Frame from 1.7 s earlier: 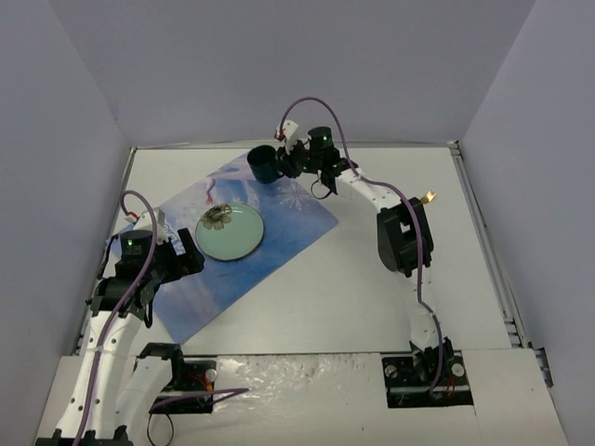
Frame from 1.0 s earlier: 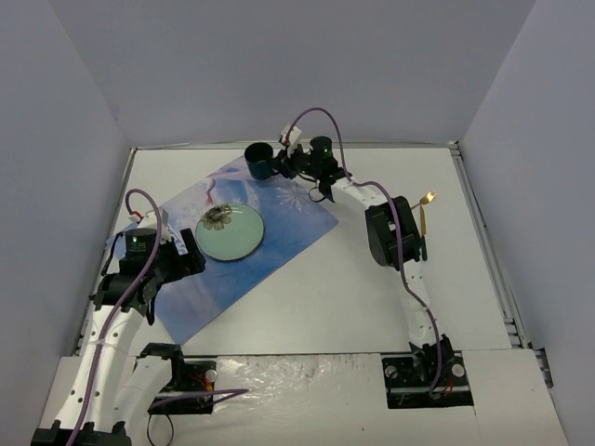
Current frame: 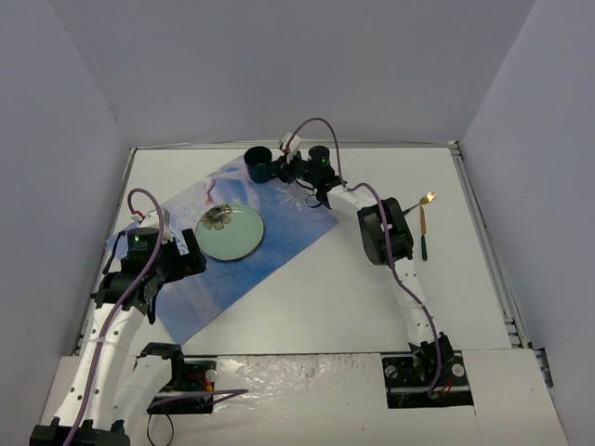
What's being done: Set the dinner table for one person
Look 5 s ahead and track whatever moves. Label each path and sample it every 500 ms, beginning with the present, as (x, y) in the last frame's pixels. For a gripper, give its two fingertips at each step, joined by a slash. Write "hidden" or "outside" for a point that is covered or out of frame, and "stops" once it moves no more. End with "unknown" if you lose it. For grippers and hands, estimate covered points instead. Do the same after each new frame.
gold knife with green handle: (423, 232) hidden (423, 232) (423, 232) (423, 232) (423, 232) (394, 215) (364, 197) (310, 198) (285, 206) (285, 211)
robot's right gripper: (271, 166)/(272, 164) (274, 175)/(284, 163) (338, 145)/(365, 140) (411, 199)/(438, 209) (414, 225)/(437, 235) (414, 241)/(430, 247) (422, 251)/(424, 252) (396, 221)/(398, 221) (323, 213)/(325, 212) (296, 220)/(298, 219) (299, 224)/(300, 223)

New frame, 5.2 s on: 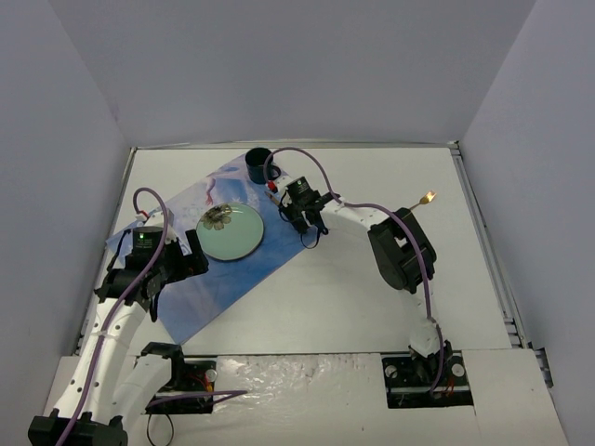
gold fork with green handle: (413, 207) (413, 207) (413, 207) (413, 207) (412, 207) (404, 210) (367, 227) (282, 246) (226, 262) (197, 272) (193, 275)
robot's left gripper: (174, 269)/(205, 261) (174, 269)/(205, 261) (174, 269)/(206, 261) (174, 269)/(205, 261) (174, 270)/(205, 261) (174, 270)/(205, 261) (175, 269)/(207, 261) (159, 268)/(192, 257) (126, 274)/(164, 258) (114, 294)/(153, 275) (113, 299)/(152, 280)
robot's right gripper: (300, 224)/(301, 223) (296, 228)/(304, 222) (337, 188)/(364, 187) (411, 190)/(436, 202) (412, 202)/(425, 209) (415, 207)/(415, 207) (373, 223)/(373, 223) (287, 237)/(287, 237) (215, 257)/(215, 257) (193, 266)/(193, 266) (187, 269)/(187, 269)

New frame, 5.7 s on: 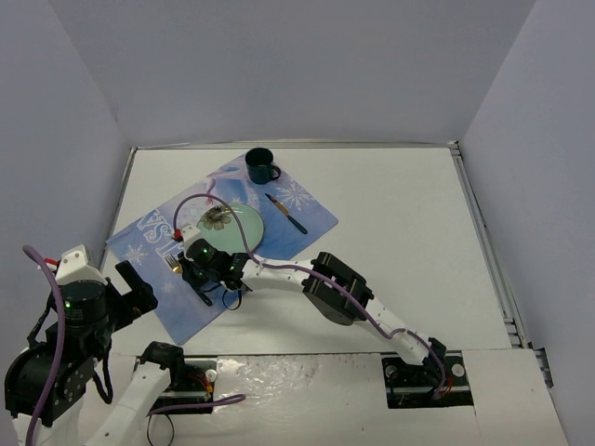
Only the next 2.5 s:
robot's left gripper: (111, 303)/(150, 284) (111, 304)/(149, 285) (108, 303)/(147, 284) (105, 305)/(145, 288) (105, 308)/(146, 297) (108, 309)/(150, 298)
robot's right gripper: (187, 276)/(187, 276) (186, 275)/(187, 275) (187, 275)/(202, 265) (261, 201)/(293, 190) (402, 197)/(443, 204) (440, 225)/(480, 238)

